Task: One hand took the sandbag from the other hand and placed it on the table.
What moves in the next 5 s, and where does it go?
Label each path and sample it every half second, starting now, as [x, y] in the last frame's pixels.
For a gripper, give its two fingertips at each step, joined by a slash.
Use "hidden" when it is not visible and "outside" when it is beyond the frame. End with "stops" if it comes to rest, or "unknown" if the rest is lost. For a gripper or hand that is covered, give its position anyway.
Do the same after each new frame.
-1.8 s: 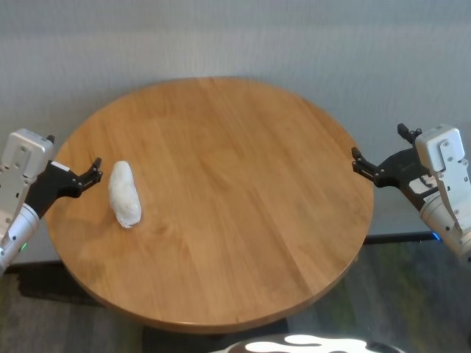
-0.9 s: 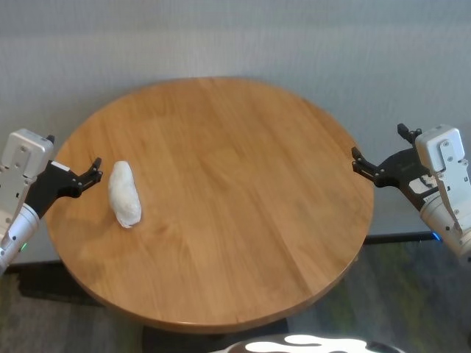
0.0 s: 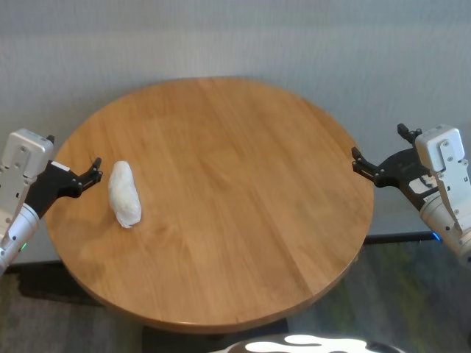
left gripper: [51, 138]/[99, 160] [51, 138]/[99, 160] [51, 138]/[99, 160] [62, 147]/[110, 166] [73, 156]/[121, 171] [84, 164]/[131, 176] [90, 170]/[137, 181] [96, 176]/[143, 185] [102, 182]/[149, 190] [107, 189]/[152, 195] [106, 194]/[150, 199]

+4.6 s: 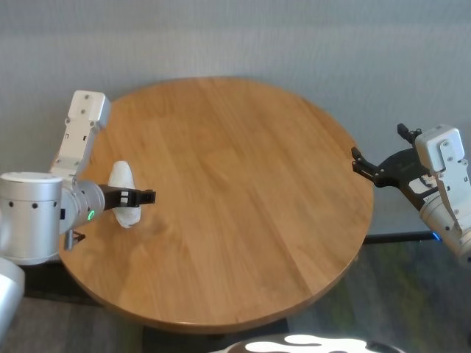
left gripper: [107, 190]/[153, 196] [106, 195]/[150, 200] [104, 200]/[146, 204] [105, 200]/[146, 203] [105, 195]/[147, 198] [105, 194]/[147, 198] [106, 195]/[148, 200] [107, 197]/[149, 202] [109, 199]/[148, 203] [114, 199]/[144, 202] [116, 199]/[143, 202]

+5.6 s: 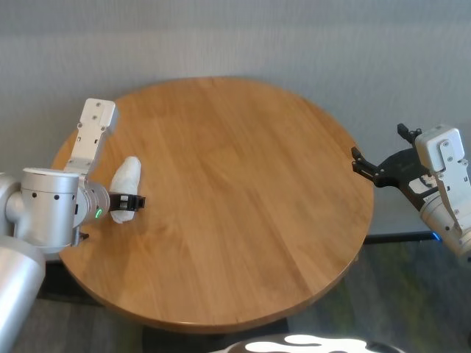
white wrapped sandbag: [126, 190] [126, 190] [126, 190] [132, 182] [140, 173] [151, 163] [161, 153] [169, 144] [185, 138] [198, 134] [210, 130]
left gripper: [116, 199]/[143, 202] [116, 199]/[143, 202] [116, 199]/[143, 202] [120, 190]/[148, 195] [128, 181]/[156, 187] [137, 171]/[165, 178] [146, 160]/[174, 168] [152, 154]/[181, 162] [168, 149]/[196, 160] [178, 146]/[207, 157] [189, 143]/[218, 155]

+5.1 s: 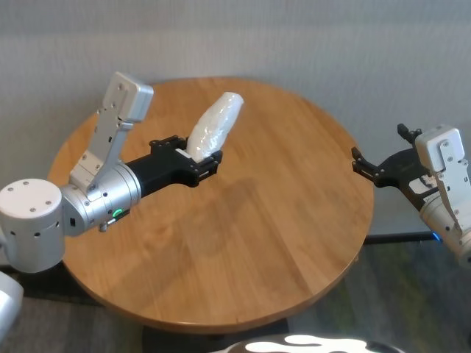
white wrapped sandbag: [213, 129] [226, 122] [233, 114] stops
left gripper: [191, 142]/[220, 154] [203, 134]/[233, 148] [209, 126]/[239, 141] stops
right gripper: [354, 149]/[400, 126] [354, 149]/[400, 126] [354, 149]/[400, 126] [354, 149]/[400, 126] [354, 149]/[400, 126] [354, 149]/[400, 126] [332, 154]/[377, 127] [314, 154]/[356, 128] [304, 142]/[344, 126] [299, 138]/[333, 130] [294, 128]/[326, 125]

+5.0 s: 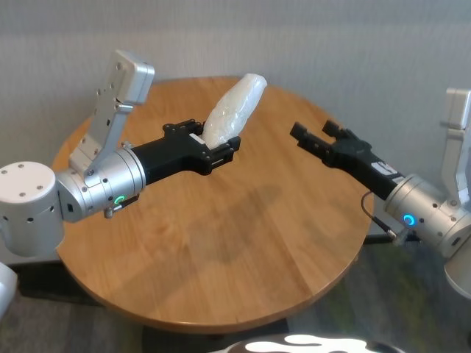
right gripper: [294, 128]/[326, 125] [306, 112]/[333, 114] [291, 127]/[312, 132] [273, 116]/[292, 124] [258, 110]/[276, 120] [243, 108]/[262, 117] [232, 106]/[251, 114] [223, 98]/[242, 108] [216, 98]/[237, 107] stops

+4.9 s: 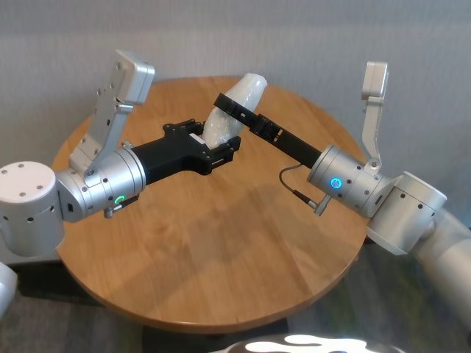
white wrapped sandbag: [233, 113] [233, 113] [233, 113] [233, 113] [233, 113] [234, 113] [234, 113] [236, 112] [238, 111] [241, 110] [242, 110]
left gripper: [208, 126]/[238, 140] [208, 126]/[238, 140] [208, 126]/[238, 140] [208, 126]/[238, 140] [208, 126]/[238, 140] [209, 125]/[239, 141] [209, 124]/[240, 141] [208, 121]/[243, 144] [209, 119]/[245, 146] stops
right gripper: [217, 99]/[235, 107] [219, 100]/[231, 106] [220, 100]/[230, 106] [220, 100]/[230, 106] [220, 100]/[230, 106] [220, 100]/[230, 106] [220, 100]/[230, 106] [222, 97]/[232, 104] [226, 94]/[236, 100] [229, 92]/[239, 99] [230, 91]/[241, 98]

